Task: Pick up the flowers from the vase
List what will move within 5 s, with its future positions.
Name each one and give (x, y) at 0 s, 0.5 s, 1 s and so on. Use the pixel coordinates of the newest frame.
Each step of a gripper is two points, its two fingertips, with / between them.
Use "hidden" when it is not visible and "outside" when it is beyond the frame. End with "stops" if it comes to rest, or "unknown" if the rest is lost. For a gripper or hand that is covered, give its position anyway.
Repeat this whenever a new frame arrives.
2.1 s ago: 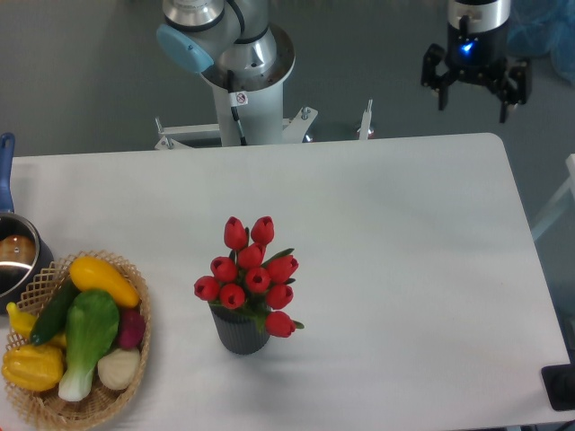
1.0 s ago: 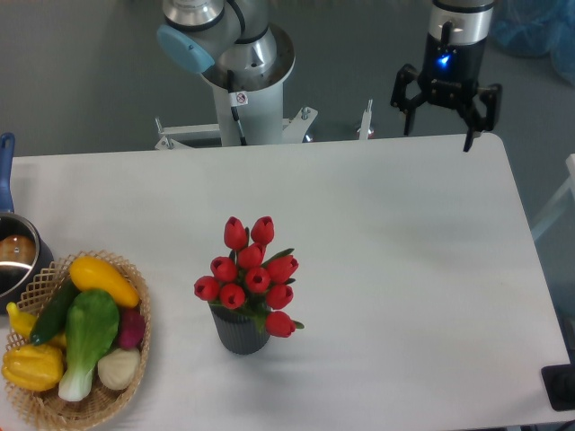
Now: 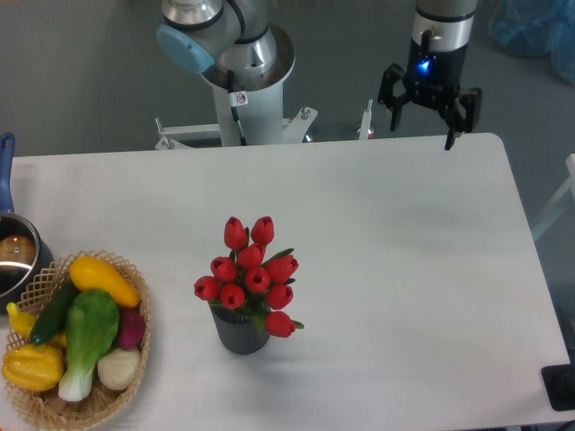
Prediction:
gripper: (446, 146)/(396, 129) (434, 151)/(386, 132) (394, 177)/(347, 154) (361, 207)/(316, 178) (333, 224)/(290, 192) (316, 245)/(274, 211) (302, 265)/(258, 230) (294, 282)/(251, 246) (280, 293)/(239, 255) (277, 301)/(236, 261) (270, 304)/(230, 263)

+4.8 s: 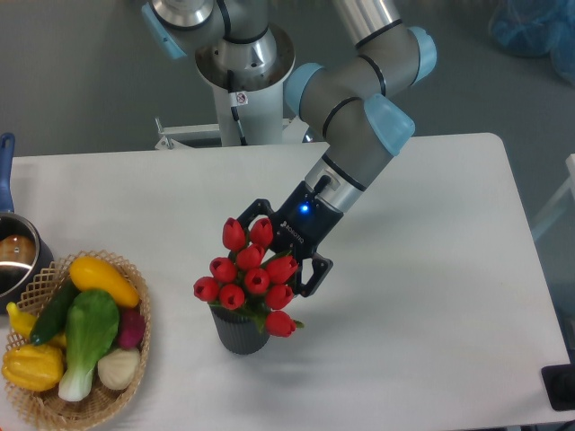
red tulip bouquet: (249, 282) (248, 282) (246, 283) (242, 286) (238, 288) (230, 283) (221, 270) (216, 247) (222, 226) (240, 209) (254, 180)
gripper: (273, 303)/(233, 263) (267, 305)/(228, 264) (259, 305)/(229, 272) (255, 304)/(233, 280) (257, 299)/(237, 277) (249, 292)/(230, 271) (238, 280)/(224, 265) (227, 261)/(213, 245) (234, 241)/(219, 225) (250, 227)/(234, 210) (248, 202)/(231, 185)

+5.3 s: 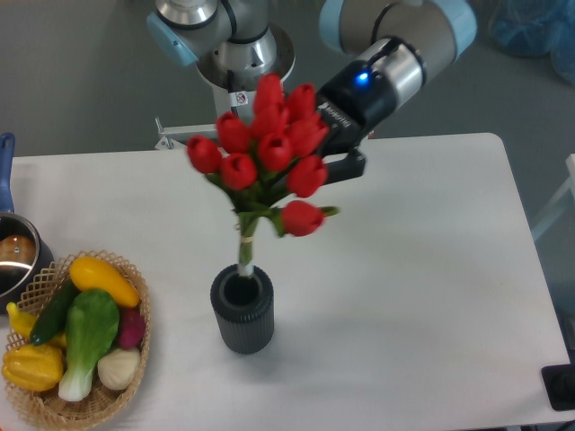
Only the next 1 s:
red tulip bouquet: (263, 162) (351, 151) (412, 151)
gripper: (268, 190)/(250, 173) (372, 164)/(350, 151) (401, 172)/(379, 163)

